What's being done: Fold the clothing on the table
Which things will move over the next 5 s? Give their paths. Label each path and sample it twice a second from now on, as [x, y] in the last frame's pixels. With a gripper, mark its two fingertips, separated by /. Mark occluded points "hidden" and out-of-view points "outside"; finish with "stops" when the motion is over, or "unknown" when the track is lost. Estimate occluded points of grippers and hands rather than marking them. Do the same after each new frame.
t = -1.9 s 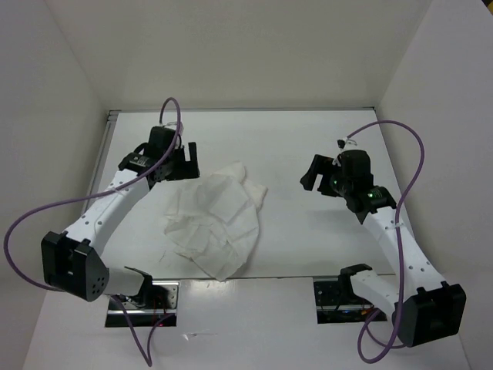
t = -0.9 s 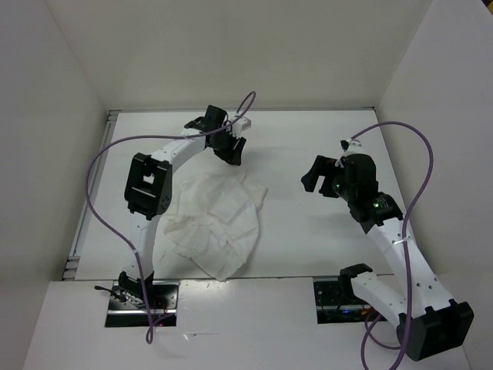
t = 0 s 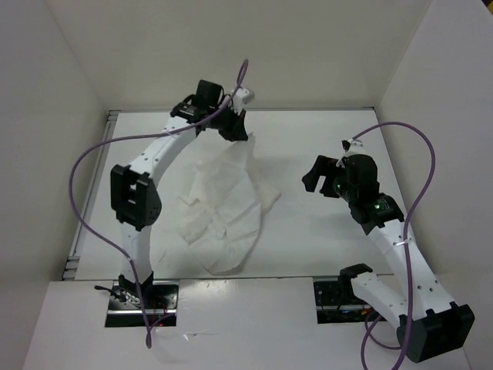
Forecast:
white pleated skirt: [226, 207] [246, 145] [242, 163] [243, 181] [221, 212] [223, 201] [222, 204] [221, 205] [220, 206] [232, 199] [247, 113]
robot's left gripper: [248, 138]/[248, 138] [217, 108]/[217, 108] [216, 128]/[216, 128] [232, 146]/[232, 146] [236, 137]/[236, 137] [223, 143]/[223, 143] [218, 149]/[218, 149] [215, 149]/[215, 149] [210, 151]/[210, 151] [207, 152]/[207, 152] [202, 76]/[202, 76]
robot's right gripper: [304, 178]/[327, 182] [306, 176]/[329, 181] [306, 176]/[329, 181] [307, 176]/[331, 180] [307, 176]/[330, 180] [300, 180]/[320, 184] [286, 186]/[296, 189] [281, 190]/[288, 193] [275, 186]/[278, 188] [283, 181]/[283, 181] [311, 102]/[311, 102]

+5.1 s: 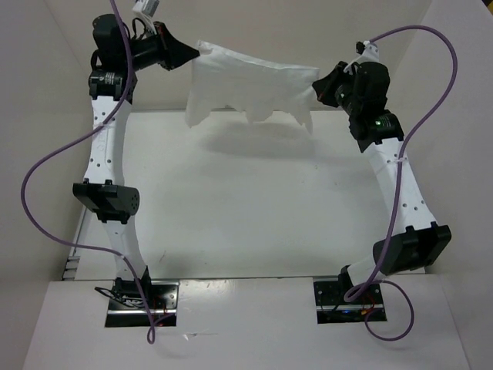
white pleated skirt: [251, 86] [257, 152] [251, 169] [262, 107] [265, 163] [276, 206] [271, 159] [258, 102] [256, 173] [258, 177] [257, 168]
robot's left gripper: [198, 52]/[198, 52] [205, 140]/[205, 140] [200, 105]/[200, 105] [202, 65]/[202, 65] [213, 195]/[213, 195] [216, 177]/[216, 177] [219, 116]/[219, 116] [206, 75]/[206, 75] [212, 194]/[212, 194] [213, 164]/[213, 164] [213, 146]/[213, 146]
robot's right gripper: [316, 84]/[316, 84] [314, 148]/[314, 148] [317, 131]/[317, 131] [327, 91]/[327, 91] [310, 190]/[310, 190] [312, 200]/[312, 200] [320, 135]/[320, 135] [320, 97]/[320, 97] [310, 189]/[310, 189] [311, 187]/[311, 187] [307, 157]/[307, 157]

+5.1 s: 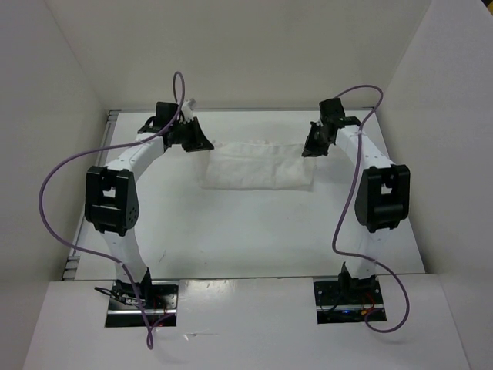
white pleated skirt: [257, 165] [254, 167] [252, 168] [246, 161] [243, 157] [240, 155] [240, 155] [240, 155] [240, 155] [242, 161] [246, 164]
robot's left gripper: [212, 147]/[212, 147] [209, 164]/[209, 164] [203, 148]/[203, 148] [201, 141]/[201, 141] [198, 138]/[198, 138] [184, 132]/[190, 130] [228, 146]/[228, 146] [233, 148]/[233, 148] [233, 154]/[233, 154] [232, 157]/[232, 157] [231, 159]/[231, 159]
robot's right gripper: [305, 155]/[305, 155] [302, 166]/[302, 166] [297, 156]/[297, 156] [289, 138]/[289, 138] [283, 127]/[283, 127] [286, 115]/[300, 119] [299, 148]/[313, 153] [281, 139]/[292, 143] [281, 160]/[288, 164] [290, 174]/[298, 178] [304, 155]/[315, 161]

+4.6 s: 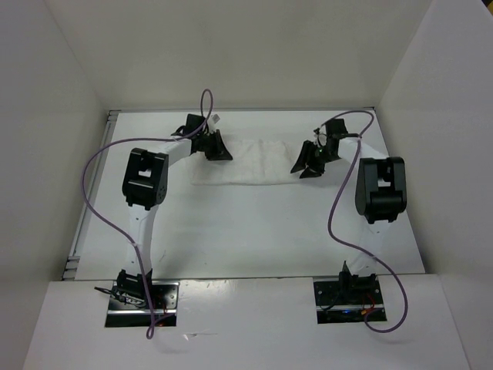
white pleated skirt: [243, 162] [246, 164] [240, 165] [233, 165] [232, 166] [239, 168] [246, 164] [250, 158] [243, 155] [242, 152] [240, 147]
robot's left gripper: [232, 158]/[232, 158] [231, 158]/[231, 158] [232, 159]/[232, 159] [233, 162]/[233, 162] [236, 166]/[236, 166] [241, 185]/[241, 185] [244, 185]/[244, 185] [270, 186]/[270, 186] [212, 153]/[214, 152] [194, 163]/[194, 163] [211, 164]/[212, 164]
robot's right gripper: [292, 171]/[300, 176] [304, 159]/[315, 165] [298, 162]/[306, 170] [280, 161]/[285, 166] [279, 175]/[279, 175] [284, 174]/[284, 174] [284, 165]/[284, 165] [275, 148]/[275, 148] [269, 144]/[269, 144] [265, 140]/[265, 140] [242, 133]/[242, 133]

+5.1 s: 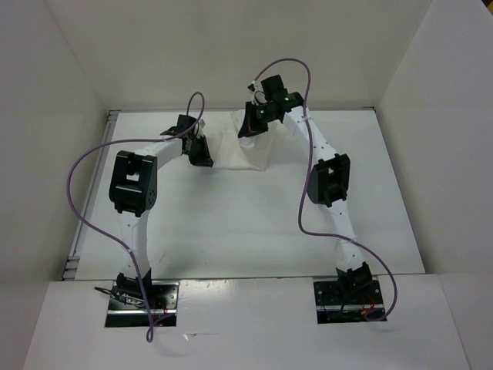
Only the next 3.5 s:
robot's left gripper: [213, 165]/[213, 165] [226, 172]/[227, 172] [215, 176]/[216, 176] [222, 138]/[222, 138] [233, 187]/[234, 187] [225, 175]/[227, 174] [206, 169]/[213, 167] [203, 184]/[211, 181]
robot's right gripper: [239, 137]/[239, 137] [231, 143]/[231, 143] [224, 146]/[231, 147] [262, 116]/[266, 117] [255, 144]/[259, 145] [258, 139]/[263, 141] [281, 123]/[302, 126] [287, 187]/[306, 195]

